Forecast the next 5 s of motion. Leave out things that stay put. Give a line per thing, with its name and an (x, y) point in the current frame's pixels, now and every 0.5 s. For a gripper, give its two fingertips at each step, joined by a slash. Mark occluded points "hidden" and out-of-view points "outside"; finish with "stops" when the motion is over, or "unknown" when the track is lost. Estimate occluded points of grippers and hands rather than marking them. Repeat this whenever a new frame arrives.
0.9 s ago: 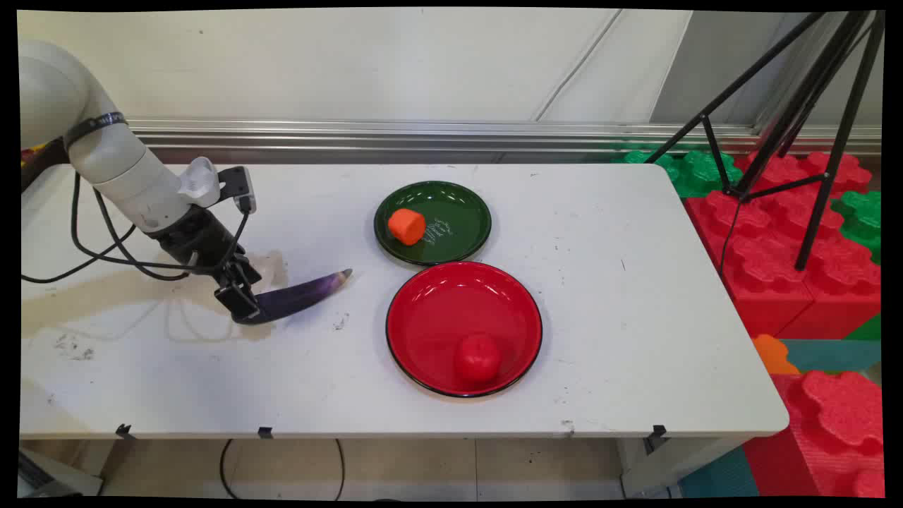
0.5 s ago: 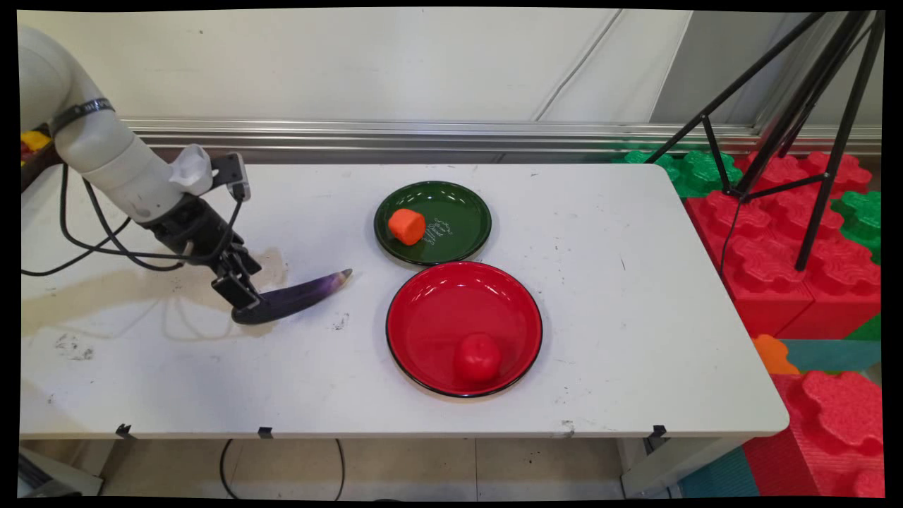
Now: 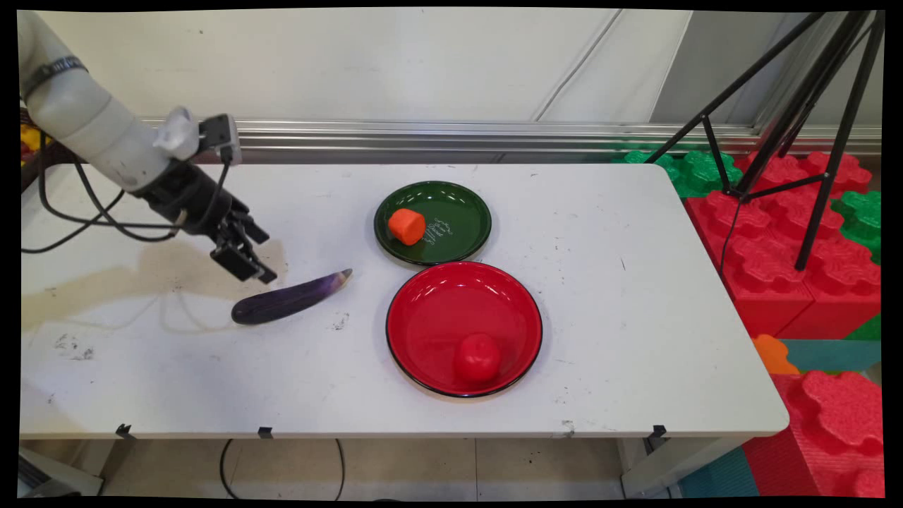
orange carrot piece: (406, 226) (406, 226) (406, 226) (406, 226) (406, 226) (406, 226) (409, 226) (410, 225) (406, 212) (391, 198) (344, 194)
black robot gripper: (269, 279)/(265, 238) (291, 242)/(285, 203) (334, 223)/(330, 184) (363, 221)/(360, 184) (381, 229)/(380, 196) (398, 238)/(399, 208) (407, 240)/(404, 211) (409, 238)/(406, 212) (404, 226)/(402, 200) (388, 211)/(387, 185) (341, 207)/(340, 180)

